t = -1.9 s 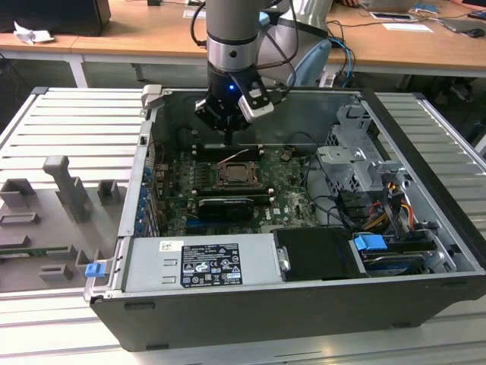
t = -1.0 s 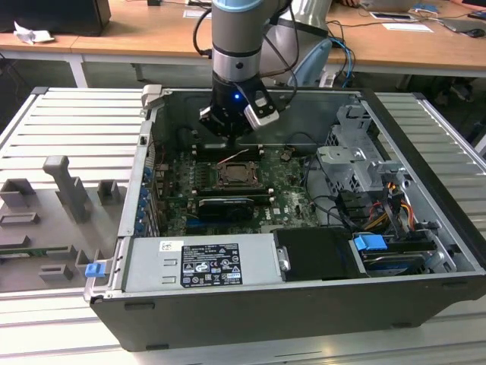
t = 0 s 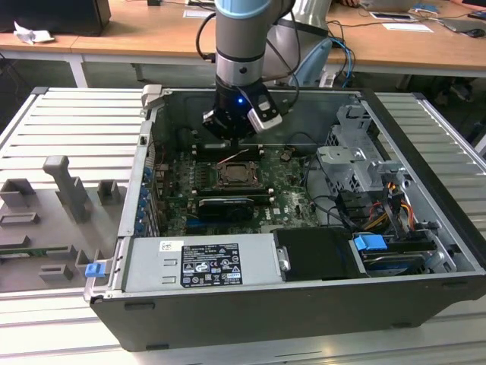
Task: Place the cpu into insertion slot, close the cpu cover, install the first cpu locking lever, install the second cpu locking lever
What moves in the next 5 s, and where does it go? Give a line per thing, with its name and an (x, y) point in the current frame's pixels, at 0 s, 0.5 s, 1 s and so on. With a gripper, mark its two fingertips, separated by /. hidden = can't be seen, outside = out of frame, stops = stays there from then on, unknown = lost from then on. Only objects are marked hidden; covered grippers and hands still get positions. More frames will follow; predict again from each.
gripper: (234, 153)/(234, 153) (237, 153)/(237, 153) (237, 154)/(237, 154) (239, 155)/(239, 155) (240, 155)/(240, 155) (241, 156)/(241, 156) (242, 158)/(241, 158) (242, 159)/(242, 159) (243, 161)/(243, 161) stops

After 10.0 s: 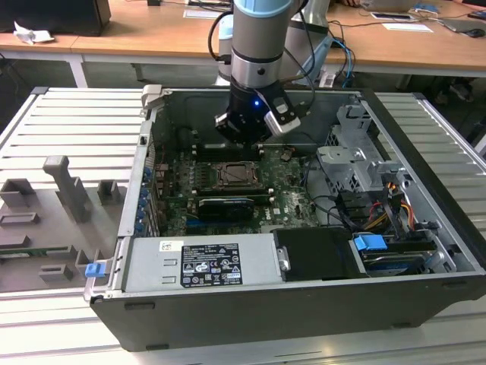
gripper: (246, 157)/(246, 157) (247, 158)/(247, 158) (247, 159)/(247, 159) (247, 160)/(247, 160) (247, 160)/(247, 160) (247, 161)/(247, 161) (248, 163)/(248, 163) (248, 165)/(248, 165) (248, 171)/(248, 171) (248, 176)/(247, 176) (247, 181)/(246, 181)

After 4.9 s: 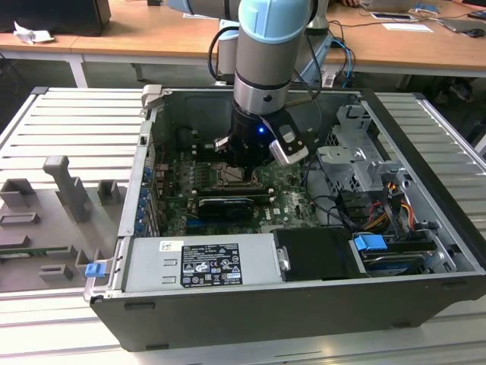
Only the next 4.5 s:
gripper: (248, 181)/(248, 181) (236, 183)/(236, 183) (235, 185)/(235, 185) (233, 186)/(233, 186) (231, 185)/(230, 185) (224, 187)/(223, 187) (223, 189)/(222, 189) (221, 191)/(221, 191) stops

